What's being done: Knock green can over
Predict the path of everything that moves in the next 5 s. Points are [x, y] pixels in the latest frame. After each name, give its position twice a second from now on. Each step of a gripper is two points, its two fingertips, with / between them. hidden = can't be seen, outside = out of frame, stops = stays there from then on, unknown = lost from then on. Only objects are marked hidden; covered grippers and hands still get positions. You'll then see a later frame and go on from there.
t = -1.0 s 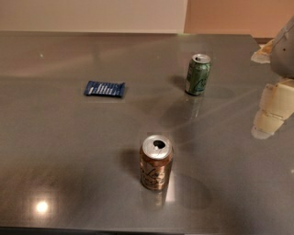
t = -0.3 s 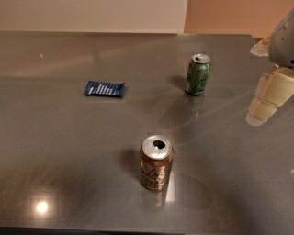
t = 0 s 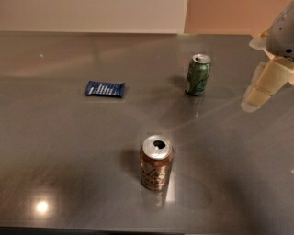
green can: [198, 75] [198, 75] [198, 75] [198, 75] [198, 75] [198, 75] [198, 75] [197, 75] [195, 76] [202, 70] [210, 68]
robot gripper: [247, 108]/[251, 44] [237, 92]/[246, 36] [225, 86]/[238, 35] [212, 83]/[227, 38] [199, 81]/[216, 42] [198, 83]/[216, 46] [197, 84]/[215, 49] [192, 81]/[203, 58] [190, 77]/[197, 65] [195, 71]/[201, 60] [203, 69]/[208, 57]

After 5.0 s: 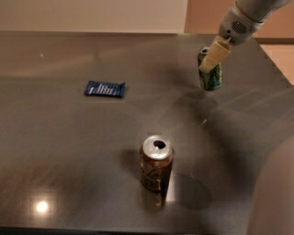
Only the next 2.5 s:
green can: [210, 68] [212, 69] [213, 76] [212, 91] [203, 96] [195, 98]
robot gripper: [203, 69]/[208, 57] [205, 70]/[209, 58] [206, 78]/[209, 66] [206, 94]/[208, 80] [204, 103]/[204, 82] [203, 109]/[202, 81]

